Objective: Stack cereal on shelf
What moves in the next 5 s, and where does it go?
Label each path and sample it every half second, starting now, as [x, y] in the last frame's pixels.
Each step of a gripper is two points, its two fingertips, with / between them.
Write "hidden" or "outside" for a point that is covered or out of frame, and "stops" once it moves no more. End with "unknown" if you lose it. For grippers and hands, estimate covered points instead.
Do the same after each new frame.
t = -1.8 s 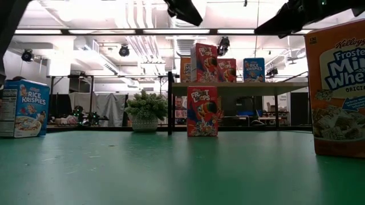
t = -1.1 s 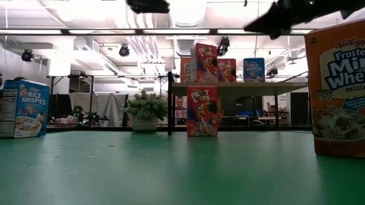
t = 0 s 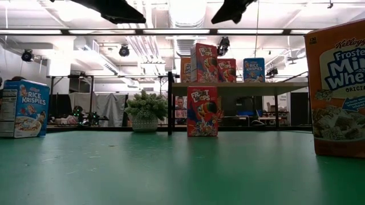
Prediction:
red Froot Loops cereal box: [204, 63] [204, 63] [204, 63] [204, 63] [204, 63] [204, 63] [205, 62] [218, 63] [227, 67] stops
robot's right gripper: [212, 23]/[212, 23] [208, 35]/[208, 39] [204, 43]/[203, 49] [205, 38]/[204, 44] [207, 41]/[204, 46] [209, 49]/[206, 54] [209, 51]/[206, 55] [219, 53]/[219, 56] [228, 55]/[229, 58] stops

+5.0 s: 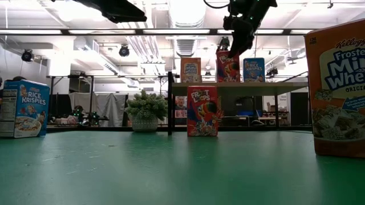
robot's left gripper: [145, 19]/[143, 15] [145, 19]/[143, 15] [145, 19]/[143, 15] [145, 19]/[143, 16] [145, 19]/[143, 16] [145, 20]/[142, 17] [145, 20]/[142, 17] [145, 20]/[142, 17] [145, 21]/[142, 17] [105, 44]/[107, 40] [58, 65]/[66, 63]
robot's right gripper: [229, 58]/[231, 60] [230, 58]/[231, 61] [228, 51]/[230, 55] [228, 42]/[228, 45] [235, 60]/[235, 60] [236, 60]/[236, 60] [236, 60]/[236, 60] [236, 60]/[236, 60] [233, 58]/[234, 58] [216, 37]/[216, 37] [220, 37]/[220, 37]

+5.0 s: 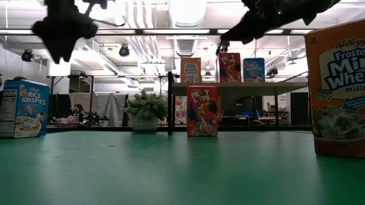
blue Rice Krispies cereal box: [24, 109] [24, 109] [24, 109] [36, 103] [92, 74] [167, 40] [206, 40] [217, 55] [218, 62] stops
robot's left gripper: [58, 65]/[66, 63] [32, 81]/[43, 81] [31, 89]/[45, 90] [35, 90]/[43, 91] [100, 54]/[105, 50] [166, 16]/[169, 11] [198, 27]/[200, 24] [210, 38]/[213, 36] [211, 45]/[215, 44] [212, 44]/[216, 42] [213, 41]/[217, 39]
robot's right gripper: [220, 37]/[220, 37] [221, 36]/[221, 37] [221, 37]/[221, 37] [221, 37]/[221, 37] [235, 29]/[234, 29] [256, 2]/[256, 2] outside stops

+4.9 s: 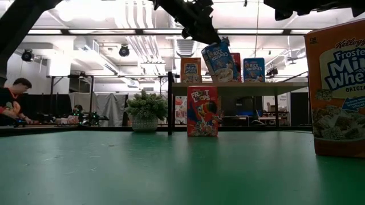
blue Rice Krispies cereal box: [220, 63] [223, 63] [227, 64] [230, 65] [230, 65] [230, 65] [239, 65] [251, 64] [256, 64] [259, 64] [259, 65]
robot's left gripper: [213, 42]/[218, 40] [210, 33]/[214, 31] [202, 32]/[204, 28] [177, 22]/[178, 18] [166, 23]/[166, 18] [166, 24]/[166, 19] [166, 25]/[166, 20] [166, 25]/[166, 21] [166, 25]/[166, 21] [163, 29]/[163, 25] [162, 32]/[162, 28]
robot's right gripper: outside [257, 10]/[257, 10] [242, 25]/[242, 25] [225, 25]/[225, 26] [225, 31]/[225, 31] [221, 45]/[221, 45] [227, 49]/[227, 49] [241, 50]/[241, 50] [248, 42]/[249, 42] [249, 39]/[250, 39] [258, 55]/[258, 56]

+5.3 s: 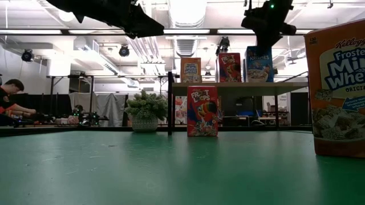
robot's right gripper: [258, 57]/[258, 57] [261, 62]/[261, 62] [259, 73]/[259, 73] [263, 78]/[263, 78] [252, 72]/[252, 72] [248, 65]/[248, 65] [248, 63]/[248, 63] [247, 50]/[247, 50] [266, 66]/[266, 66] [258, 69]/[258, 69] [256, 70]/[256, 70]

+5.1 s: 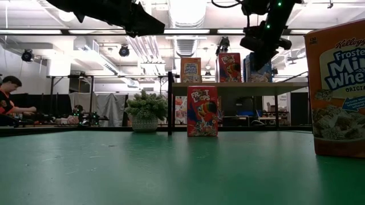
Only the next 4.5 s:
orange Mini-Wheats cereal box: [349, 88] [349, 88] [349, 88] [349, 88] [349, 88] [349, 88] [349, 88] [349, 88] [347, 82] [274, 41]
robot's left gripper: [163, 30]/[163, 26] [163, 30]/[163, 26] [160, 38]/[161, 32] [162, 27]/[160, 19] [163, 21]/[161, 11] [162, 21]/[158, 11] [161, 12]/[156, 0] stops
robot's right gripper: [256, 70]/[257, 70] [256, 70]/[256, 70] [238, 33]/[238, 33] [229, 10]/[229, 10] outside outside [354, 9]/[354, 36] outside/[362, 60] outside/[363, 54] [310, 8]/[310, 25]

